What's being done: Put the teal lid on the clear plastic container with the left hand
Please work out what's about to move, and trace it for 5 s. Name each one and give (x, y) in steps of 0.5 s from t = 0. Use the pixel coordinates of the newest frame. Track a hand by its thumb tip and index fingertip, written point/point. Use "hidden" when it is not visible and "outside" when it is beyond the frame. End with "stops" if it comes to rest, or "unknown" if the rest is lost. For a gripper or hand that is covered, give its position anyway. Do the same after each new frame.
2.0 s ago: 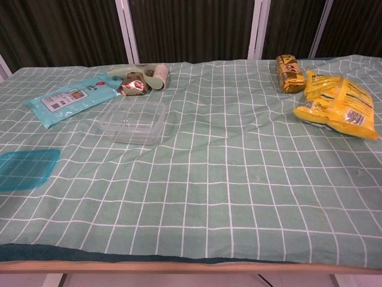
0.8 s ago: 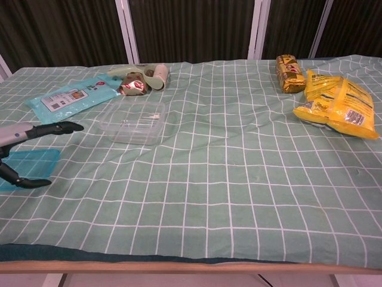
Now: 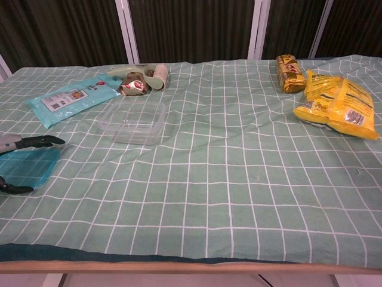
teal plastic lid: (22, 169) (20, 170) (18, 170) (13, 169) (8, 149) (50, 96) (94, 85) (112, 95) (116, 106) (123, 110) (127, 114)
left robot hand: (33, 190)/(64, 142) (25, 191)/(56, 147) (22, 191)/(53, 144) (15, 189)/(48, 143) (9, 171)/(41, 121) (54, 118)/(87, 73) (98, 106)/(131, 66) (118, 114)/(148, 78) (125, 122)/(150, 89) (132, 127)/(156, 92) (137, 130)/(160, 95)

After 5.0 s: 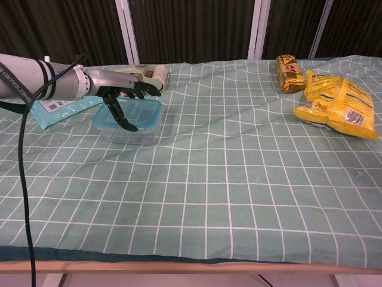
left robot hand: (137, 130)/(160, 95) (137, 131)/(160, 96) (140, 132)/(163, 96) (140, 132)/(163, 97) (139, 132)/(162, 97) (140, 133)/(163, 98) (143, 134)/(167, 99) (138, 132)/(164, 97) (138, 134)/(164, 100) (135, 132)/(160, 100) (134, 129)/(160, 95)

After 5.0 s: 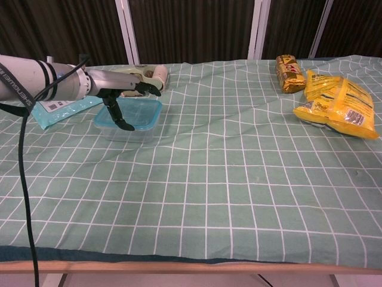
left robot hand: (134, 129)/(160, 95) (118, 123)/(149, 81) (94, 145)/(126, 100) (93, 151)/(125, 108) (93, 154)/(124, 111) (97, 140)/(128, 96) (110, 119)/(132, 79) (110, 119)/(130, 89) (111, 120)/(130, 94) (111, 120)/(130, 96) (110, 120)/(130, 99)

